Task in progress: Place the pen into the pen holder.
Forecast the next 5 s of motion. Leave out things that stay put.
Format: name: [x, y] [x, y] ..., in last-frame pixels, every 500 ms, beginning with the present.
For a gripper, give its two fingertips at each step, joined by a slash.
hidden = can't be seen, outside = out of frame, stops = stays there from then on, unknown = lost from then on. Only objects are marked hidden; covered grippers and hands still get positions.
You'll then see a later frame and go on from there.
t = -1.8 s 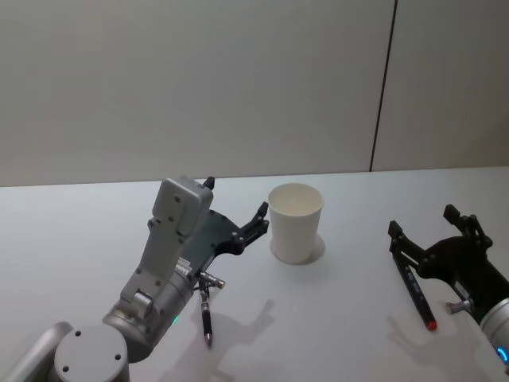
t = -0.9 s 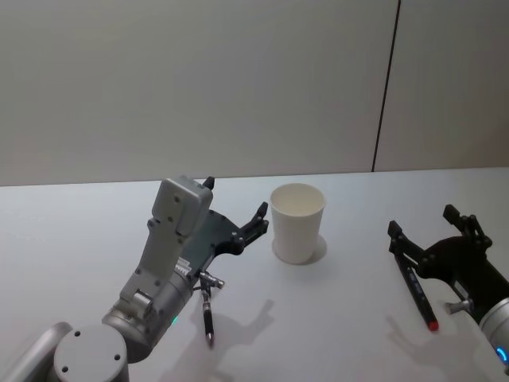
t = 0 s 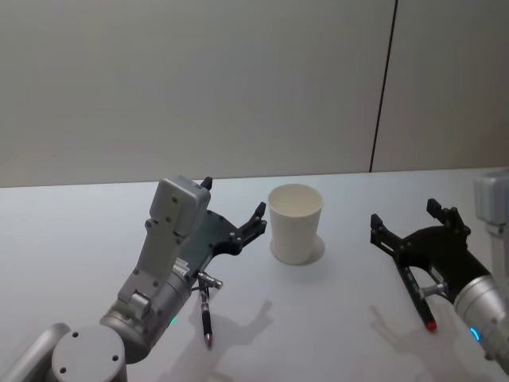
robot's right gripper: [375, 220]/[428, 204] [372, 219]/[423, 204] [369, 231]/[417, 218] [377, 241]/[423, 230] [386, 243]/[431, 235] [388, 248]/[431, 241] [384, 255]/[426, 248] [380, 258]/[421, 250] [374, 259]/[415, 251] [380, 261]/[407, 255] [395, 261]/[403, 259]

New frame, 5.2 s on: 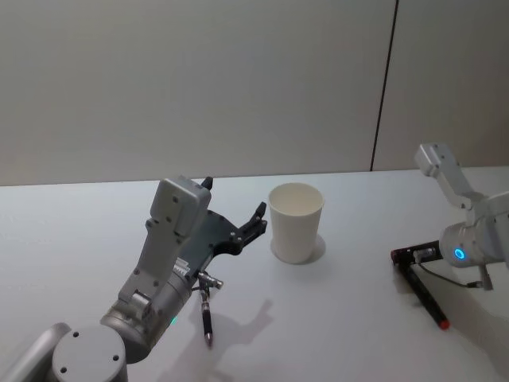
black marker with red ends: [420, 289] [422, 281] [420, 254] [417, 223] [416, 192] [407, 159] [388, 134] [355, 124] [329, 126] [309, 134] [294, 146]
robot's right gripper: [397, 261]/[404, 259] [397, 247]/[404, 246] [397, 217]/[404, 215] [397, 186]/[404, 183] [395, 155]/[403, 151] [388, 125]/[396, 120] [368, 99]/[377, 94] [336, 93]/[345, 88] [315, 96]/[324, 92] [296, 105]/[304, 101] [284, 118]/[292, 114]

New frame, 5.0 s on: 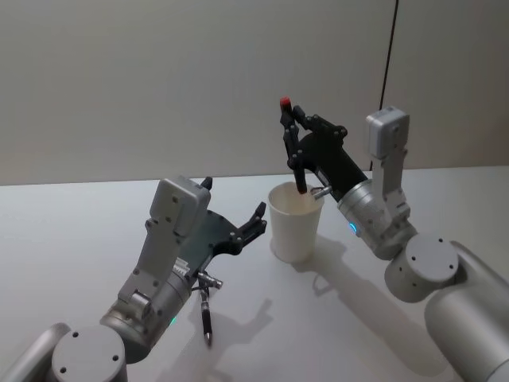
black marker with red ends: [294, 146] [287, 169] [275, 210] [277, 214] [282, 218] [286, 221] stops
robot's left gripper: [209, 183]/[260, 209] [209, 183]/[260, 209] [209, 183]/[260, 209] [209, 183]/[260, 209] [209, 183]/[260, 209] [209, 183]/[260, 209] [209, 183]/[260, 209] [209, 183]/[260, 209] [209, 183]/[260, 209] [207, 187]/[257, 212] [196, 201]/[246, 222]
robot's right gripper: [284, 118]/[292, 114] [280, 130]/[294, 123] [271, 137]/[304, 120] [272, 143]/[315, 120] [301, 150]/[345, 128] [339, 167]/[385, 145] [370, 188]/[417, 167] [391, 211]/[439, 189] [399, 222]/[447, 200] [401, 225]/[450, 203] [402, 226]/[450, 204]

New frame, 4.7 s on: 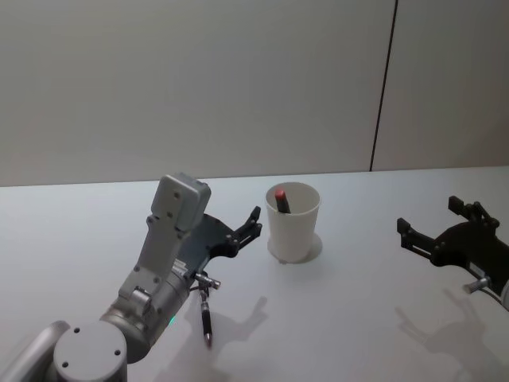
robot's left gripper: [203, 190]/[254, 214] [190, 212]/[240, 231] [176, 248]/[225, 264] [161, 276]/[211, 291] [156, 295]/[206, 307] [162, 298]/[213, 309] [167, 300]/[217, 311] [175, 304]/[216, 313] [187, 311]/[204, 315] [191, 317]/[199, 319] [187, 313]/[195, 315]

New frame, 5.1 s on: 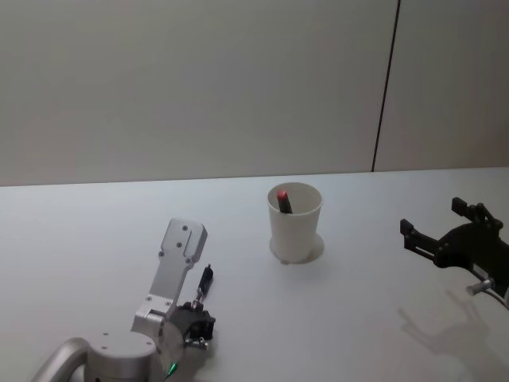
black and clear ballpoint pen: [198, 300] [198, 265] [199, 229] [210, 199] [237, 186] [268, 187] [304, 195] [334, 200] [349, 202] [352, 203] [354, 203]
robot's left gripper: [186, 309]/[194, 310] [179, 278]/[187, 280] [182, 239]/[189, 241] [199, 209]/[207, 213] [225, 199]/[232, 203] [257, 202]/[264, 208] [292, 211]/[298, 217] [317, 214]/[323, 221] [329, 216]/[336, 223] [333, 217]/[339, 224] [334, 217]/[340, 224]

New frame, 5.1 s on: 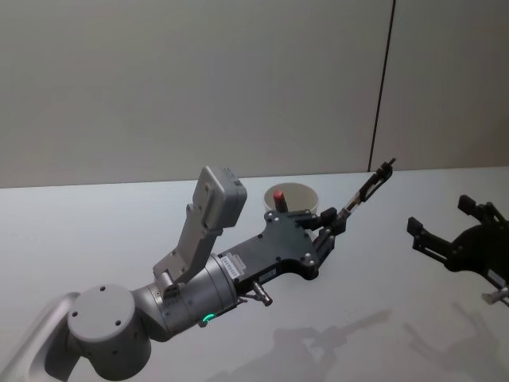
robot's right gripper: [412, 226]/[461, 203] [416, 228]/[463, 207] [411, 222]/[451, 205] [401, 209]/[433, 196] [394, 197]/[419, 187] [387, 184]/[409, 179] [382, 173]/[405, 175] [367, 177]/[392, 182] [352, 179]/[378, 185] [354, 177]/[370, 180] [368, 171]/[372, 172]

